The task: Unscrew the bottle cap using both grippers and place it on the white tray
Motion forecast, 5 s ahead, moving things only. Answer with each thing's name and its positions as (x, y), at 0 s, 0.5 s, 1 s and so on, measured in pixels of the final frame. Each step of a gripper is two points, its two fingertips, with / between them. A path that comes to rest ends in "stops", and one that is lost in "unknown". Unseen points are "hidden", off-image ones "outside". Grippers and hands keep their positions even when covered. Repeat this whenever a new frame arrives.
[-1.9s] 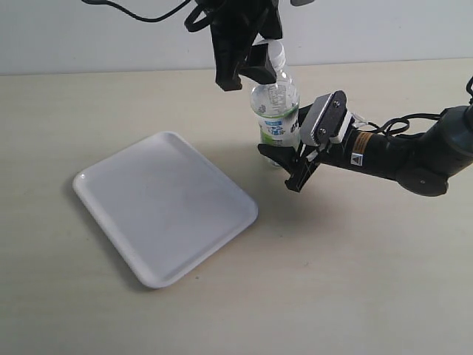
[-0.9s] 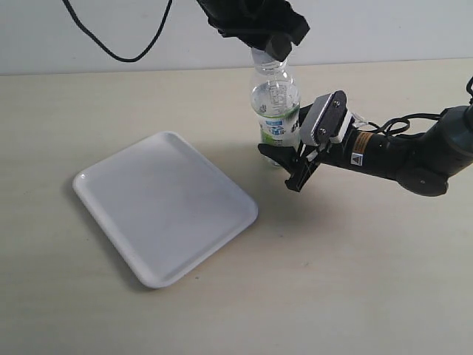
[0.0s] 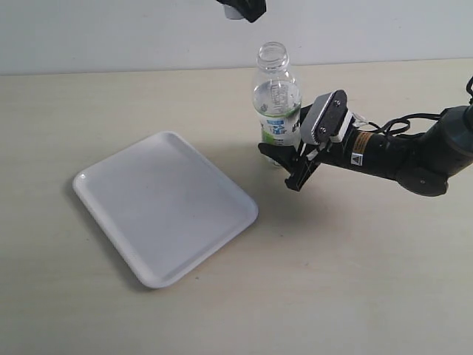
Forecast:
white bottle cap: (236, 10) (194, 1) (171, 153) hidden hidden hidden (169, 197) stops
clear bottle with lime label: (278, 106) (292, 101) (292, 101) (292, 101) (292, 101) (292, 101) (291, 101) (287, 99) (280, 99) (272, 104) (269, 106)
robot's left gripper: outside/(262, 17) outside/(226, 12) (171, 136)/(173, 165) (172, 192)/(179, 214) (169, 188)/(177, 216) (167, 186)/(176, 221) (166, 172)/(176, 207) (169, 171)/(169, 171) (179, 115)/(179, 115) (164, 70)/(164, 70) (104, 49)/(105, 49)
robot's right gripper: (263, 148)/(281, 117) (265, 141)/(287, 119) (265, 143)/(287, 121) (265, 143)/(287, 121) (265, 143)/(287, 121) (265, 143)/(287, 121) (265, 142)/(287, 119) (257, 141)/(277, 116) (250, 140)/(269, 114) (253, 146)/(273, 122) (246, 149)/(266, 124)

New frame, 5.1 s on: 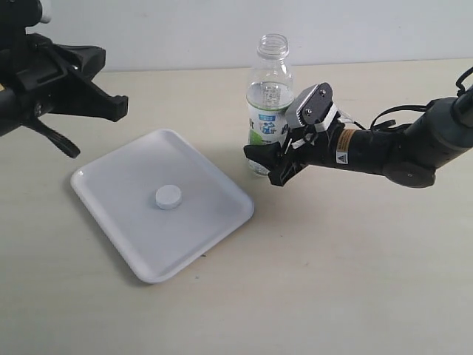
robot's left gripper: (101, 54)/(102, 54) (98, 50)/(98, 50) (100, 57)/(100, 57) (100, 59)/(101, 60) (100, 59)/(101, 60) (100, 59)/(101, 60) (100, 59)/(101, 59) (98, 52)/(99, 53) (98, 52)/(98, 52) (27, 98)/(27, 98) (26, 131)/(27, 131)
robot's right gripper: (246, 149)/(267, 124) (243, 149)/(269, 118) (240, 134)/(269, 102) (237, 116)/(267, 84) (239, 89)/(273, 56) (238, 31)/outside outside outside outside (388, 40)/(388, 40) (420, 165)/(421, 164)

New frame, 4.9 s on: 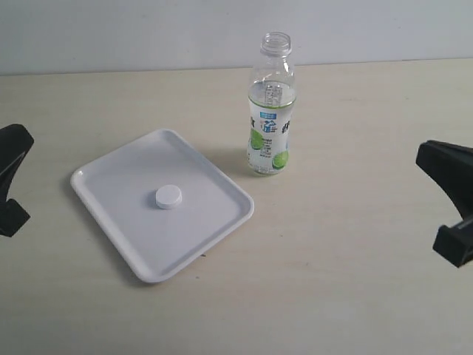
robot's left gripper: (21, 129)/(22, 129) (26, 131)/(26, 131) outside outside outside outside outside outside outside outside outside
robot's right gripper: (412, 150)/(413, 150) (425, 183)/(426, 183) (425, 183)/(426, 183) (425, 183)/(426, 183) (425, 183)/(426, 183) outside outside outside stops

